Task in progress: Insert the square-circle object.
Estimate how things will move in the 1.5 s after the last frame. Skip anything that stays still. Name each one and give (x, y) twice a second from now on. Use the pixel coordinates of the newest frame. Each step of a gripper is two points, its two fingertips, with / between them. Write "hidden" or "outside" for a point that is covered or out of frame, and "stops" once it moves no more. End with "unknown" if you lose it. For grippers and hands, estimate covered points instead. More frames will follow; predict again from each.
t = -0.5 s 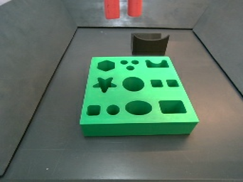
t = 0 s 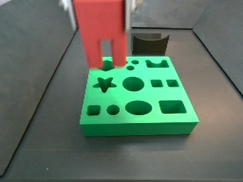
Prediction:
red square-circle peg: (103, 30) (96, 57) (96, 73) (99, 87)
robot gripper: (76, 30)/(127, 33) (71, 58)/(119, 63) (74, 74)/(118, 79) (77, 87)/(119, 93)

